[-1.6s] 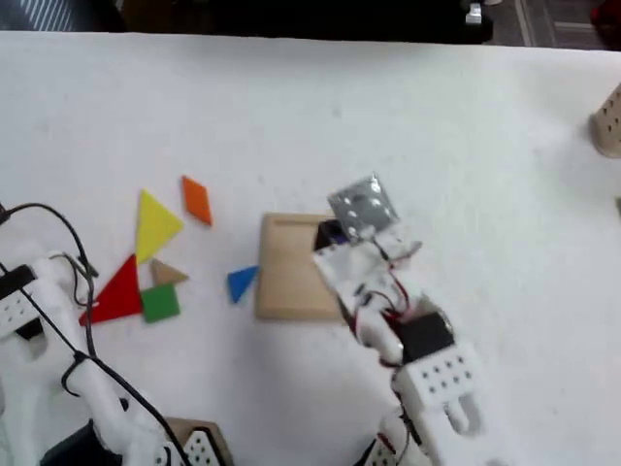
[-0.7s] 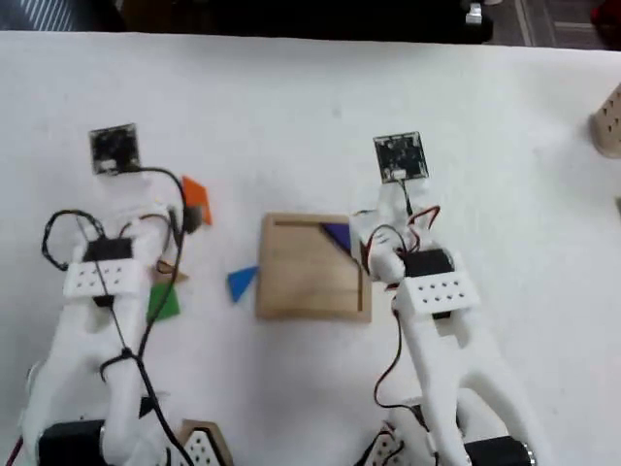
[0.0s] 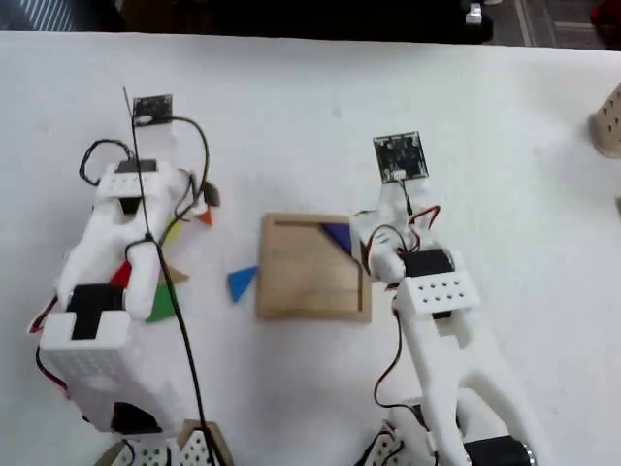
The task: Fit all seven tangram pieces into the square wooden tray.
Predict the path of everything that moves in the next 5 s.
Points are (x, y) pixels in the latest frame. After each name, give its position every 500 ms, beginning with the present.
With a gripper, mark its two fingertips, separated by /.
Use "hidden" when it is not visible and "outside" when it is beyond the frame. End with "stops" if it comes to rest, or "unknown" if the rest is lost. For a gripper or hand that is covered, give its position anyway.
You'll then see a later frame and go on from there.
orange parallelogram: (196, 200) (195, 203) (194, 206) (195, 207) hidden hidden hidden (316, 278) (316, 278) (316, 278) hidden
left gripper: (180, 201)/(218, 197) (183, 201)/(213, 200) (185, 202)/(208, 202) (185, 202)/(207, 203) (223, 223)/(245, 226) (286, 257)/(306, 265) (299, 265)/(335, 279) (284, 255)/(318, 264) (295, 271)/(303, 277) (312, 283)/(318, 290) (305, 277)/(313, 283)
right gripper: (362, 238)/(370, 236) (362, 238)/(370, 236) (362, 238)/(370, 236) (365, 238)/(373, 236) (372, 237)/(380, 236) (381, 236)/(388, 235) (382, 236)/(390, 235) (382, 236)/(390, 235) (382, 236)/(390, 235) (384, 237)/(392, 237) (389, 240)/(396, 240)

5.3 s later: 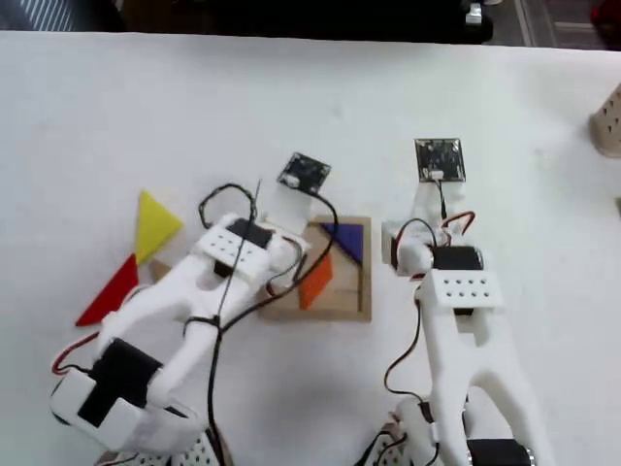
orange parallelogram: (316, 278) (316, 278) hidden (316, 278) (316, 278) (316, 278) hidden hidden hidden (343, 278) (355, 280)
left gripper: (289, 264)/(297, 270) (307, 277)/(314, 282) (324, 290)/(331, 297) (295, 261)/(303, 266) (300, 261)/(308, 266) (310, 266)/(318, 271) (327, 276)/(334, 282) (330, 282)/(336, 288) (329, 287)/(336, 293) (316, 271)/(324, 276) (340, 282)/(348, 287)

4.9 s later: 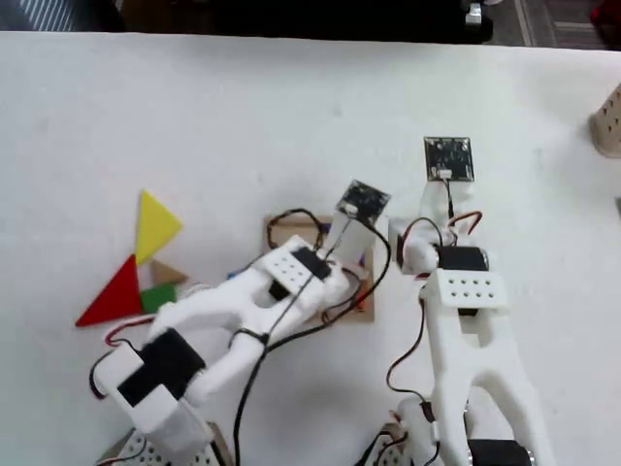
orange parallelogram: (352, 280) (364, 280) stops
square wooden tray: (317, 269) (329, 271) stops
left gripper: (338, 282)/(345, 286) (349, 285)/(357, 290) (338, 278)/(346, 282) (351, 282)/(358, 287) (317, 254)/(325, 258) (184, 211)/(193, 211) (149, 217)/(160, 216) (185, 245)/(199, 248) (219, 272)/(237, 280) (227, 276)/(246, 285) (229, 275)/(249, 284)

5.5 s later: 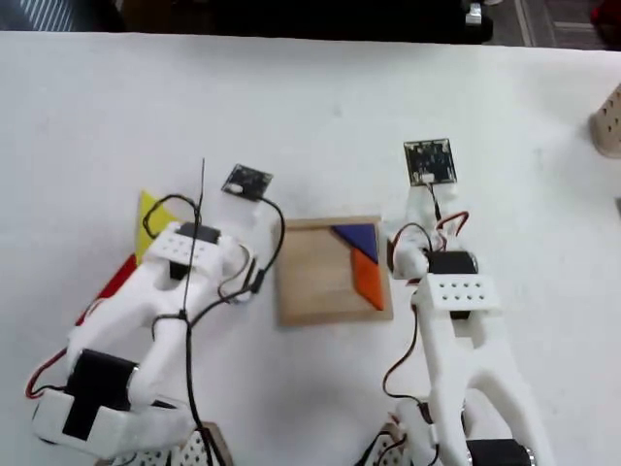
small blue triangle: hidden hidden (231, 268) hidden (320, 246) (320, 246) (320, 246) (320, 246) hidden (321, 249) (321, 249)
left gripper: (231, 275)/(252, 282) (234, 273)/(254, 283) (226, 261)/(246, 267) (263, 253)/(284, 258) (304, 257)/(340, 269) (271, 245)/(310, 255) (157, 206)/(170, 203) (139, 199)/(151, 195) stops
right gripper: (390, 243)/(398, 242) (390, 243)/(398, 242) (390, 243)/(398, 242) (390, 243)/(398, 242) (390, 243)/(398, 242) (387, 243)/(395, 242) (366, 246)/(374, 244) (327, 255)/(333, 252) (320, 261)/(327, 257) (336, 260)/(343, 257) (345, 255)/(351, 251)

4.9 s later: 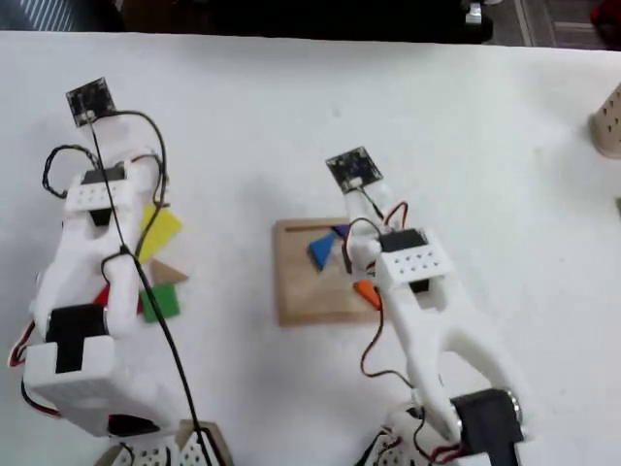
small blue triangle: (321, 249) hidden hidden hidden hidden hidden (342, 269) hidden (343, 265) hidden hidden
right gripper: (352, 253)/(359, 249) (314, 259)/(321, 255) (325, 262)/(332, 258) (339, 268)/(346, 264) (343, 270)/(349, 266) (345, 270)/(351, 266) (347, 271)/(354, 267) (339, 281)/(346, 277) (342, 284)/(348, 280) (342, 269)/(349, 266) (338, 263)/(345, 261)

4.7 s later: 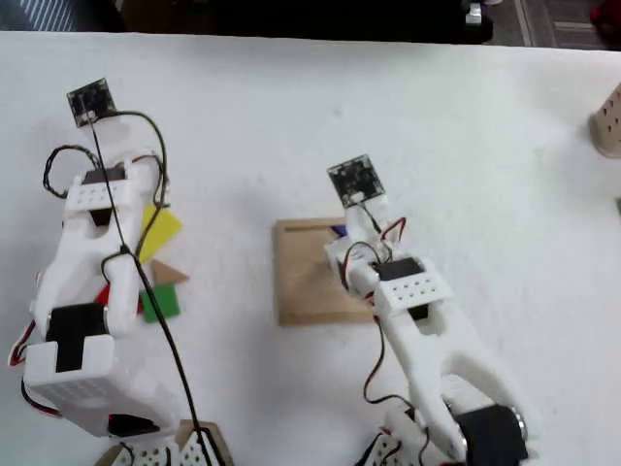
left gripper: (139, 199)/(151, 195) (139, 199)/(151, 195) (141, 209)/(162, 205) (144, 218)/(174, 215) (147, 234)/(184, 231) (157, 271)/(192, 270) (160, 272)/(195, 267) (157, 270)/(190, 263) (152, 271)/(182, 259) (152, 270)/(182, 258) (147, 263)/(187, 247)
right gripper: (339, 261)/(345, 258) (338, 265)/(344, 262) (345, 265)/(352, 262) (353, 266)/(360, 263) (359, 266)/(366, 263) stops

